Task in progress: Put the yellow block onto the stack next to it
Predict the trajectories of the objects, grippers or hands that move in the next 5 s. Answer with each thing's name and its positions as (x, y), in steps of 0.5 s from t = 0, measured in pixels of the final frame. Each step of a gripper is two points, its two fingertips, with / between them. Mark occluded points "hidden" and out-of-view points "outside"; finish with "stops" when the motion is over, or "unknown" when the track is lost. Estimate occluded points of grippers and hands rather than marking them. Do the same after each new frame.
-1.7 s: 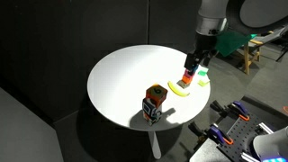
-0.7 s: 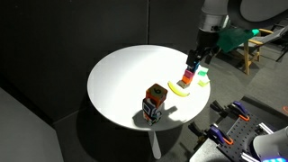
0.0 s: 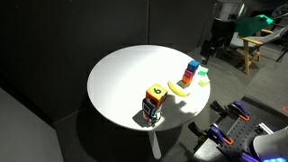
gripper: (218, 58)/(205, 64) (226, 56)/(215, 62) (227, 56)/(217, 61) (228, 59)/(217, 63) (230, 60)/(219, 65) (231, 61)/(220, 65) (231, 60)/(220, 65) (231, 63)/(220, 68) (226, 64)/(216, 68) (220, 67)/(210, 70) (216, 69)/(207, 73)

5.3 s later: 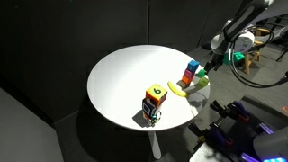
yellow block: (203, 82) (203, 82) (203, 82) (203, 82) (203, 82) (203, 82) (204, 82) (206, 81) (208, 77) (209, 72) (209, 68)
gripper: (215, 71)/(206, 74) (214, 73)/(206, 77) (212, 74)/(204, 78) (210, 76)/(203, 80) (210, 77)/(203, 82) (209, 77)/(202, 82) (208, 79)/(202, 82) (209, 78)/(205, 80) (211, 75)/(206, 77) (212, 70)/(207, 72) (212, 65)/(208, 67)

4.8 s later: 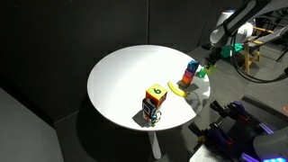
yellow block: (209, 69) (210, 66) (209, 61) (209, 57) (206, 57) (202, 58) (198, 58) (197, 58) stops
gripper: (212, 66)/(208, 69) (212, 63)/(208, 65) (212, 58)/(208, 61) (212, 54)/(207, 57) (209, 53)/(205, 56) (205, 55)/(200, 58) (201, 55)/(197, 58) (199, 55)/(194, 58) (199, 56)/(194, 59) (201, 54)/(193, 59) (203, 54)/(195, 60)

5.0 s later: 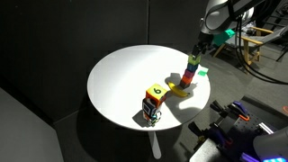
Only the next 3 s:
gripper: (203, 54)/(195, 60) (204, 55)/(195, 60) (202, 56)/(194, 61) (204, 54)/(196, 59) (212, 56)/(204, 62) (218, 58)/(208, 64) (220, 59)/(210, 64)

